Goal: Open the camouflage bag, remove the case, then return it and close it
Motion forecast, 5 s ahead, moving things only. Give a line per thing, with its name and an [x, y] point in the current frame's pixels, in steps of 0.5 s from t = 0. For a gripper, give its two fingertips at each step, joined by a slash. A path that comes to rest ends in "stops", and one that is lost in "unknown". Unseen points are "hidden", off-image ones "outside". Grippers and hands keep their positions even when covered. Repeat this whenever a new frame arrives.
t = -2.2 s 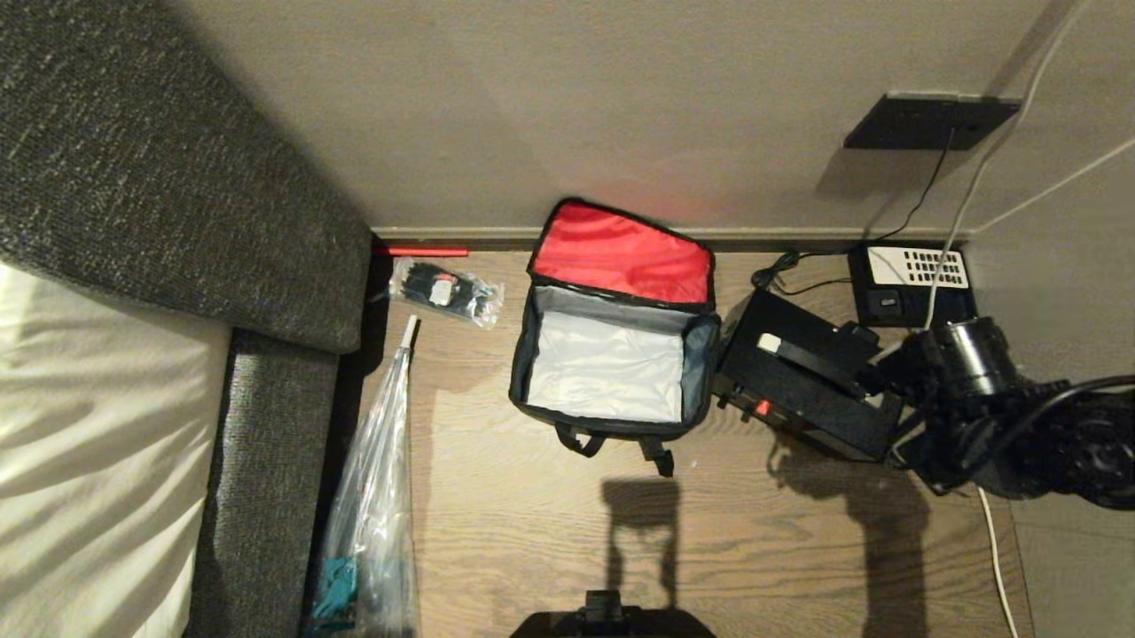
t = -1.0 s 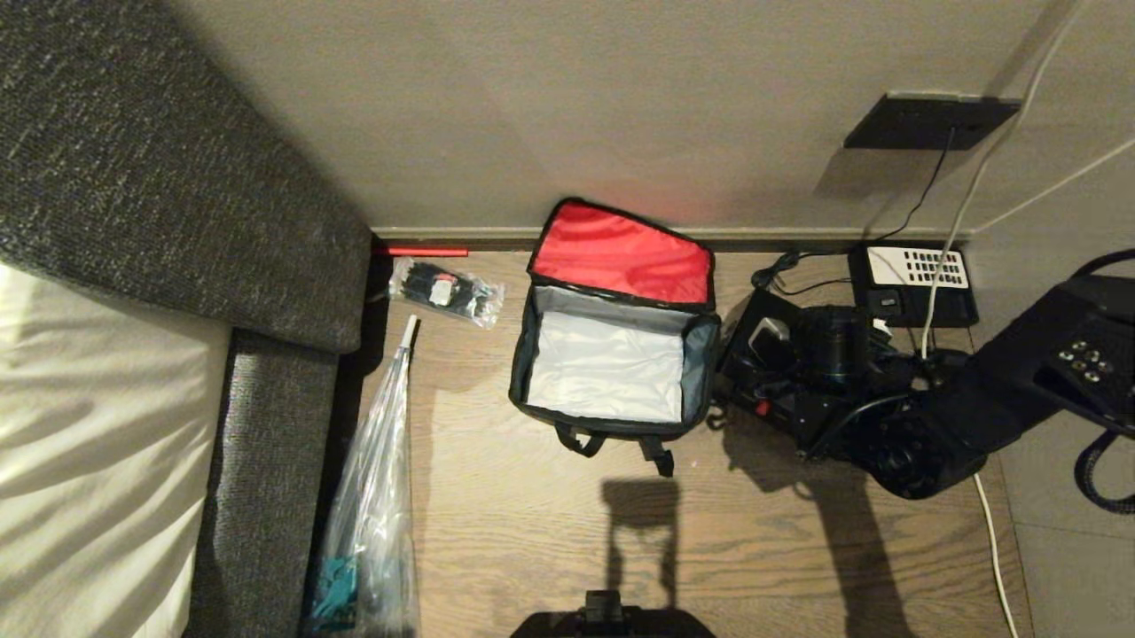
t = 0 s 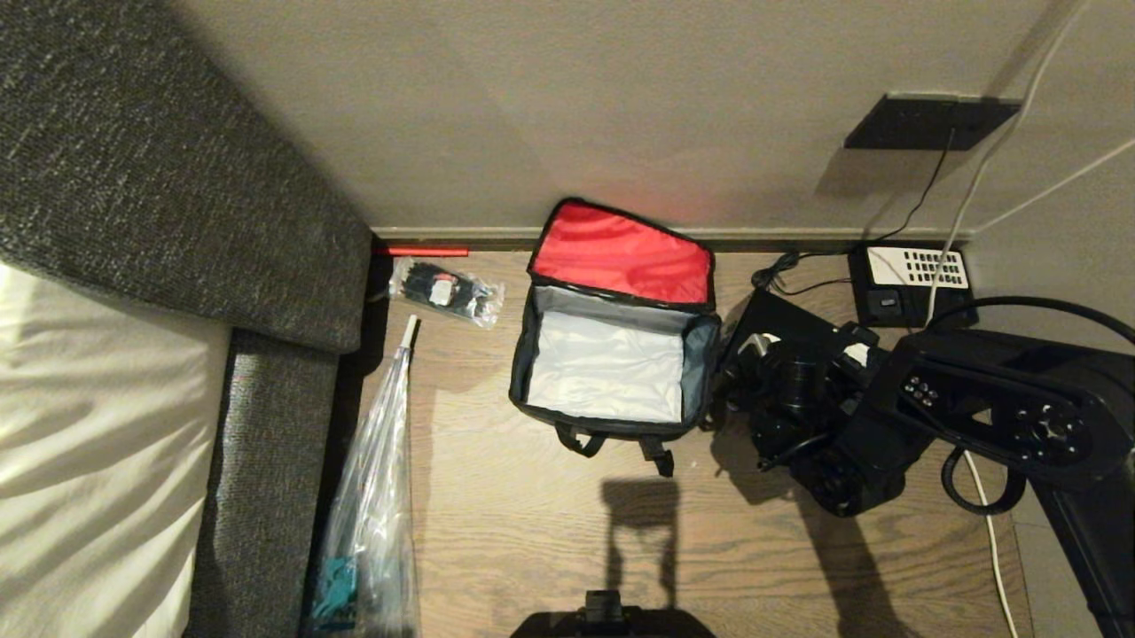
black case with handle: [811, 376] [809, 376] [808, 376] [807, 375] [808, 374] [808, 373] [812, 369] [819, 364] [822, 346] [826, 328] [838, 307]
robot's right gripper: [813, 389]/[863, 345] [808, 377]/[853, 331] [800, 373]/[843, 328] [803, 371]/[845, 327] [812, 371]/[853, 327] [820, 377]/[843, 351] [831, 364]/[835, 360] [849, 339]/[854, 334] [862, 311]/[867, 306] [876, 288]/[881, 283] [900, 253]/[906, 247]

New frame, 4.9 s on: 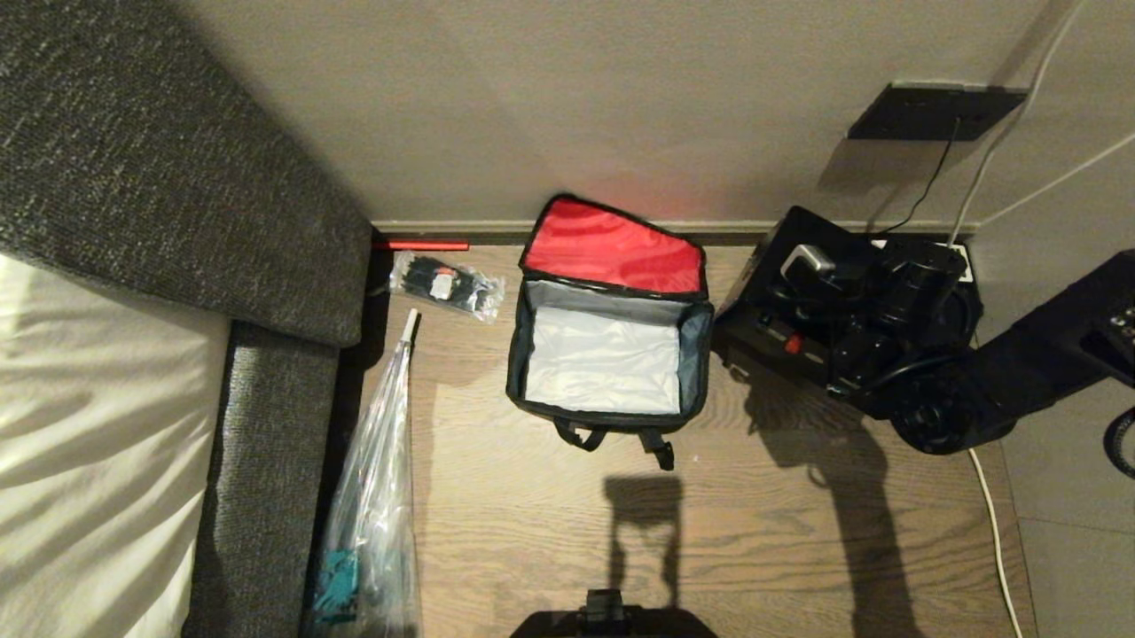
black case with handle: [839, 310] [829, 286] [816, 264] [758, 269] [695, 289] [648, 297] [631, 314] [615, 330] [624, 330] [631, 331] [637, 333]
robot's right gripper: [898, 259]/[904, 253] [892, 221]/[899, 214] [877, 186]/[884, 178] [819, 190]/[826, 181] [729, 211]/[735, 202] [661, 227]/[666, 219] [624, 252]/[628, 244] [614, 273]/[617, 265] [624, 277]/[628, 271] [631, 280]/[635, 273] [642, 276]/[645, 268]

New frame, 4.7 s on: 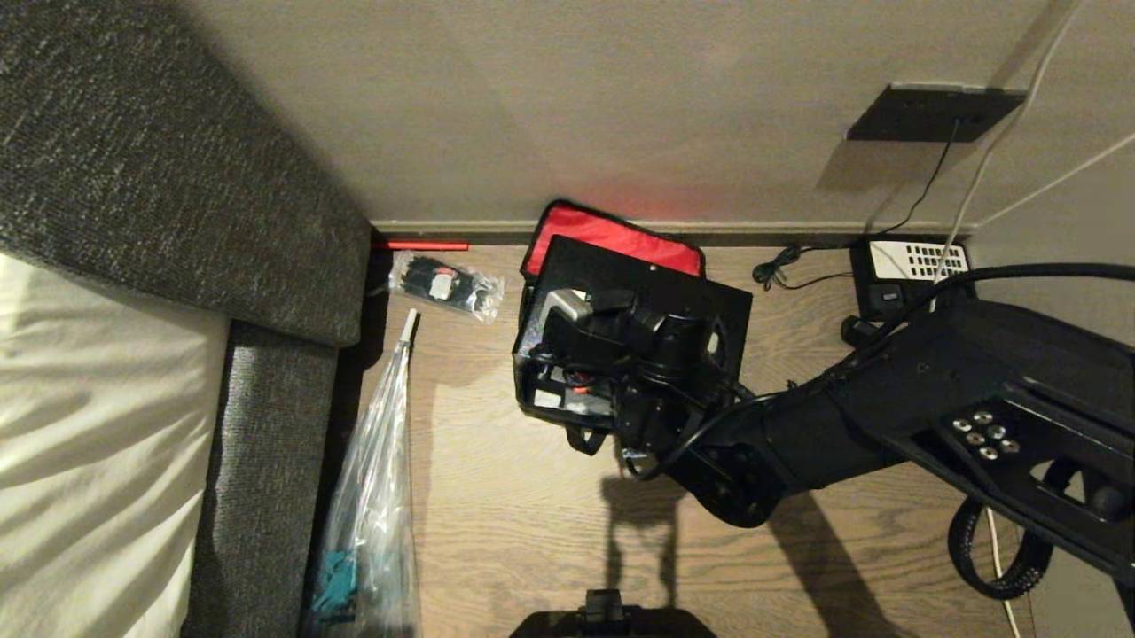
black case with handle: [635, 331] [640, 335] [643, 339] [644, 344] [644, 348] [642, 349] [643, 349] [655, 349] [662, 342] [663, 350] [661, 357]
camouflage bag with red-lined lid: [617, 328] [621, 331] [624, 335] [628, 338] [629, 341] [628, 341] [629, 342] [633, 344] stops
robot's right gripper: [636, 278]/[639, 271] [643, 276]/[646, 269] [644, 293]/[647, 286] [645, 302]/[648, 295] [645, 288]/[648, 281] [631, 280]/[634, 272] [638, 287]/[641, 280] [651, 293]/[654, 286] [660, 285]/[663, 277] [661, 294]/[664, 286] [655, 303]/[658, 295]

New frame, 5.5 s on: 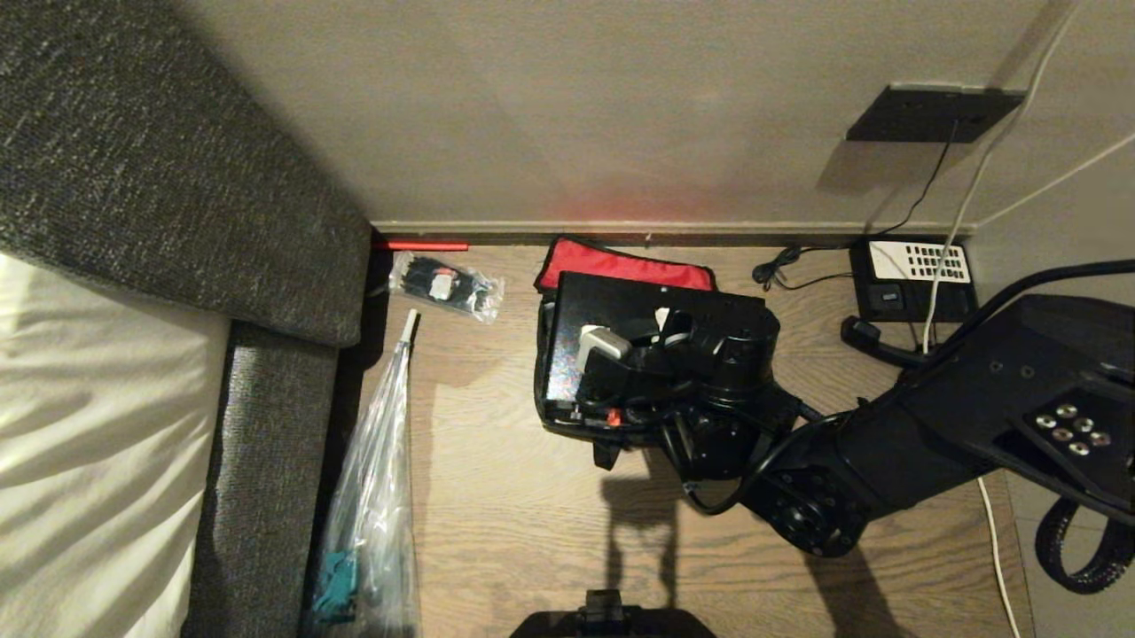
black case with handle: [658, 362] [654, 365] [656, 364] [657, 367] [645, 375] [645, 383] [638, 383] stops
robot's right gripper: [653, 309]/[655, 302] [651, 313]/[654, 305] [653, 309]/[655, 302] [652, 315]/[655, 308] [639, 330]/[641, 323] [642, 346]/[644, 339] [635, 345]/[638, 339] [636, 357]/[644, 336] [645, 365]/[663, 315] [727, 313]/[743, 283] [997, 314]/[1000, 312]

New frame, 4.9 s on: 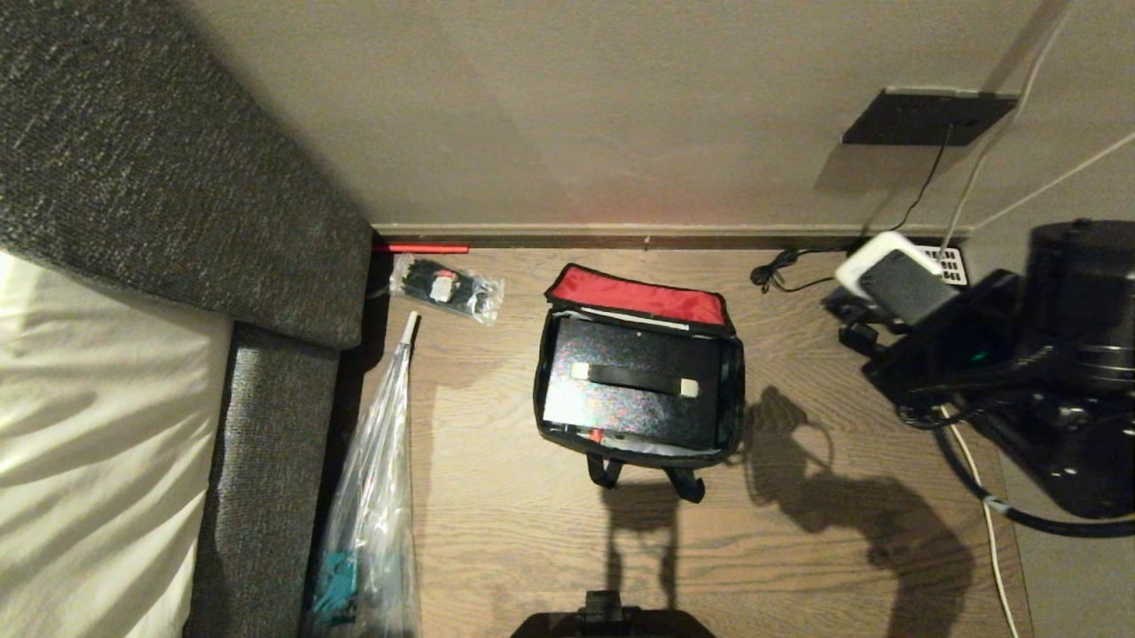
black case with handle: [631, 385] [631, 385] [631, 385] [631, 385] [632, 401] [633, 426] [635, 452] [635, 452] [635, 451] [635, 449] [640, 434]
camouflage bag with red-lined lid: [640, 370] [640, 370] [640, 370] [640, 370] [641, 386] [642, 409] [644, 432] [644, 432] [644, 431] [644, 429] [649, 411]
robot's right gripper: [903, 303]/[906, 301] outside outside outside outside outside outside outside outside stops

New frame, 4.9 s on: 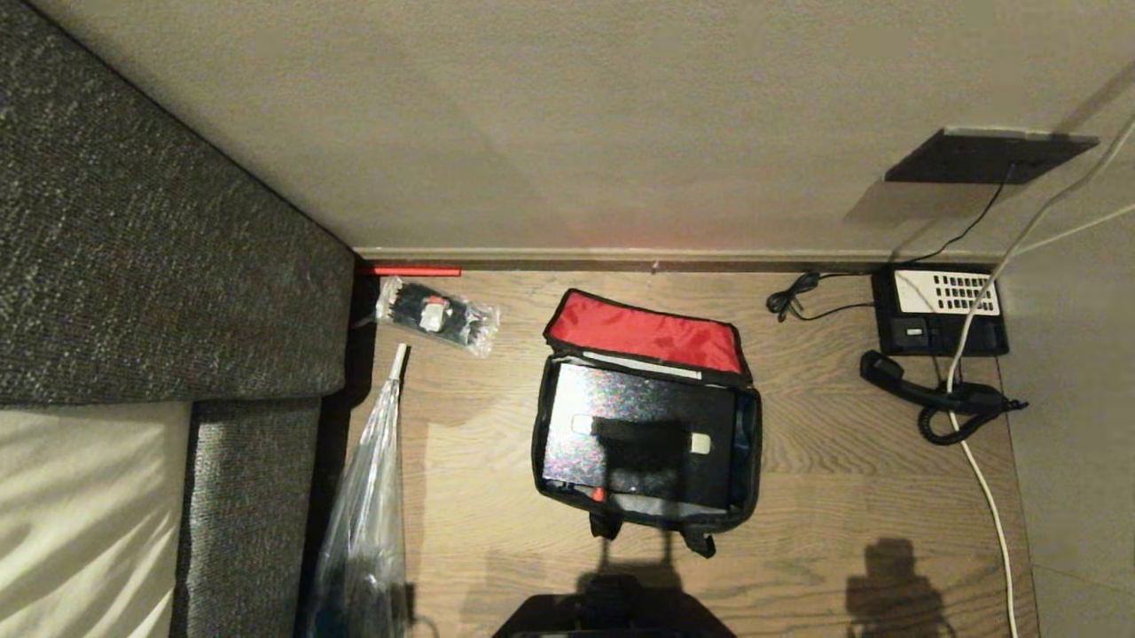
black case with handle: [638, 438] [644, 423] [647, 413] stops
camouflage bag with red-lined lid: [647, 416] [653, 396] [658, 381] stops
robot's right gripper: outside outside outside outside outside [916, 463]/[917, 463] [801, 282]/[812, 307] [783, 277]/[793, 327] [770, 259]/[771, 317] [754, 257]/[755, 292] [755, 272]/[755, 275]

